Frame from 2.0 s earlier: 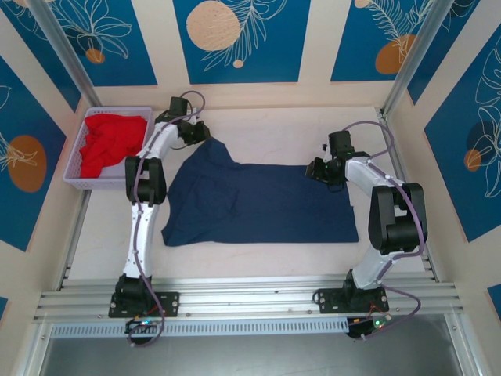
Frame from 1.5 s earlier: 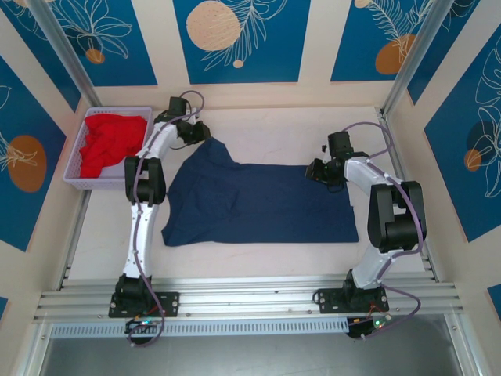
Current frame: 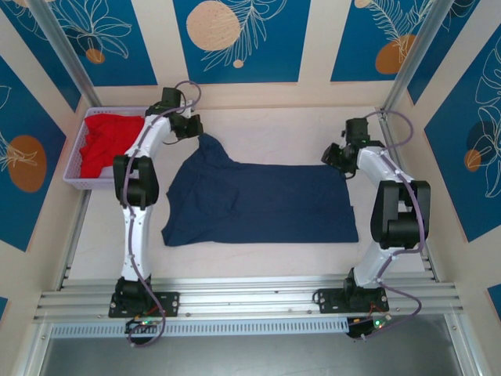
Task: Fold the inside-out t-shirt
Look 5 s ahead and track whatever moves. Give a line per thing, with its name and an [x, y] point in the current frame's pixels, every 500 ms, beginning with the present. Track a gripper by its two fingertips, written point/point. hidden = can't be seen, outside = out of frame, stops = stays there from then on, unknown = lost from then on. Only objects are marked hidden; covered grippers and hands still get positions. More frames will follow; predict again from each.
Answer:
navy t-shirt: [254, 201] [254, 201] [253, 200] [254, 201] [257, 206] [259, 212] stops
robot's left gripper: [202, 132]/[202, 132] [202, 132]/[202, 132] [202, 134]/[202, 134] [189, 137]/[189, 137] [180, 167]/[180, 167] [179, 187]/[179, 187] [180, 207]/[180, 207] stops
robot's right gripper: [326, 160]/[335, 164] [338, 158]/[346, 163] [338, 164]/[340, 165] [344, 158]/[345, 159] [350, 167]/[350, 168] [350, 181]/[350, 181] [347, 196]/[357, 199] [256, 204]/[267, 202] [195, 229]/[214, 209] [194, 218]/[211, 198] [210, 208]/[227, 193]

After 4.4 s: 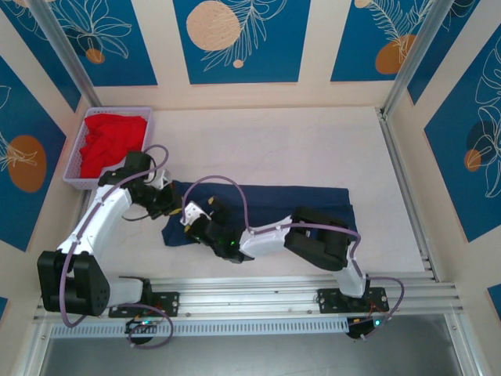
robot's left gripper: [183, 208]/[183, 208] [183, 207]/[183, 207] [184, 221]/[184, 221] [177, 236]/[188, 229] [179, 212]/[191, 205] [185, 205]/[196, 199] [185, 205]/[196, 199] [185, 204]/[196, 198] [166, 190]/[186, 181] [167, 209]/[191, 202] [177, 209]/[200, 207]
robot's right gripper: [192, 221]/[210, 201] [207, 209]/[224, 193] [226, 222]/[234, 212] [245, 236]/[252, 228] [234, 218]/[247, 215] [228, 217]/[236, 217] [233, 215]/[233, 215] [241, 211]/[244, 210] [231, 206]/[237, 205] [231, 207]/[233, 207] [231, 207]/[233, 207]

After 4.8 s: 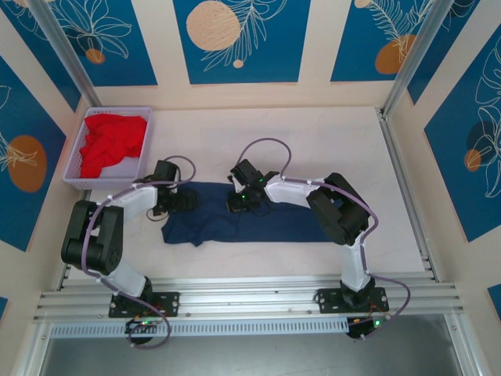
navy t-shirt: [259, 214] [261, 214] [261, 214] [251, 213] [205, 205] [193, 205] [197, 206] [214, 205] [225, 204] stops
robot's left gripper: [169, 210]/[193, 205] [185, 209]/[201, 209] [199, 206]/[199, 206] [183, 201]/[183, 201] [141, 180]/[141, 180] [131, 175]/[131, 175] [150, 174]/[150, 174] [204, 178]/[204, 178] [253, 185]/[275, 193] [205, 203]/[228, 200] [248, 208]/[267, 210]
robot's right gripper: [231, 207]/[233, 207] [232, 207]/[233, 207] [232, 206]/[235, 206] [257, 185]/[266, 184] [289, 184]/[297, 185] [259, 194]/[265, 194] [258, 200]/[263, 200] [257, 199]/[263, 199] [291, 183]/[300, 186] [257, 173]/[270, 176] [264, 169]/[270, 171]

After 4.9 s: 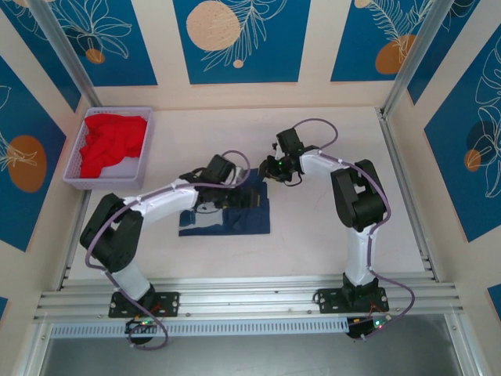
navy t-shirt: [225, 204] [226, 204] [226, 204] [228, 206] [230, 209] [234, 209] stops
robot's left gripper: [235, 203]/[255, 203] [265, 217]/[283, 225] [206, 194]/[228, 193] [201, 200]/[223, 199] [195, 201]/[218, 202] [197, 206]/[219, 206] [224, 234]/[245, 238] [220, 182]/[240, 182] [218, 170]/[237, 171] [231, 175]/[241, 176] [237, 178]/[239, 178]
robot's right gripper: [262, 173]/[268, 176] [277, 167]/[287, 171] [266, 212]/[277, 215] [269, 219]/[270, 219] [276, 227]/[285, 229] [261, 227]/[266, 228] [271, 195]/[276, 196] [280, 168]/[294, 172] [272, 189]/[288, 194] [272, 192]/[284, 196] [273, 190]/[279, 193]

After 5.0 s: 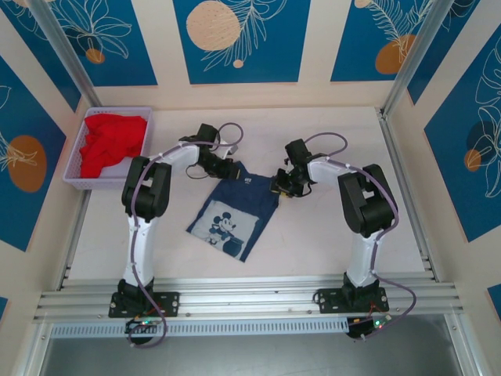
navy t-shirt: [236, 210] [235, 203] [241, 176] [248, 130] [241, 172] [238, 180] [235, 188] [233, 193] [233, 193] [255, 186] [309, 170]
robot's left gripper: [237, 178]/[239, 178] [229, 170]/[230, 170] [227, 152]/[228, 152] [226, 100]/[227, 99] [218, 175]/[219, 175] [211, 187]/[213, 186] [208, 187]/[214, 186] [192, 181]/[212, 179] [204, 188]/[223, 185] [200, 190]/[220, 186] [177, 170]/[200, 168]
robot's right gripper: [273, 190]/[278, 192] [271, 177]/[272, 177] [269, 153]/[270, 153] [270, 90]/[271, 90] [268, 176]/[269, 176] [264, 181]/[265, 181] [259, 184]/[261, 184] [267, 171]/[282, 174] [254, 193]/[269, 199] [257, 191]/[258, 192] [319, 165]/[321, 165]

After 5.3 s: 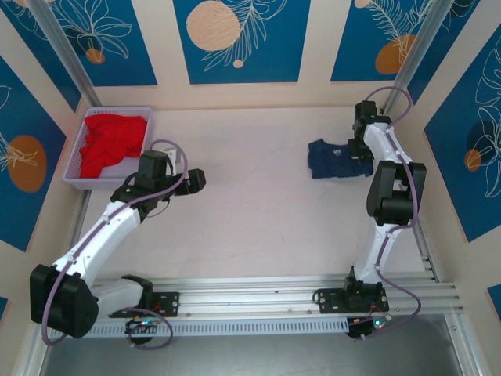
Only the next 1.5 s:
navy t-shirt: [341, 160] [352, 161] stops
robot's left gripper: [178, 181]/[202, 177] [173, 184]/[198, 180] [136, 194]/[166, 190] [145, 187]/[172, 187]
robot's right gripper: [364, 157]/[366, 157] [359, 150]/[385, 146] [318, 178]/[347, 176] [320, 178]/[346, 179]

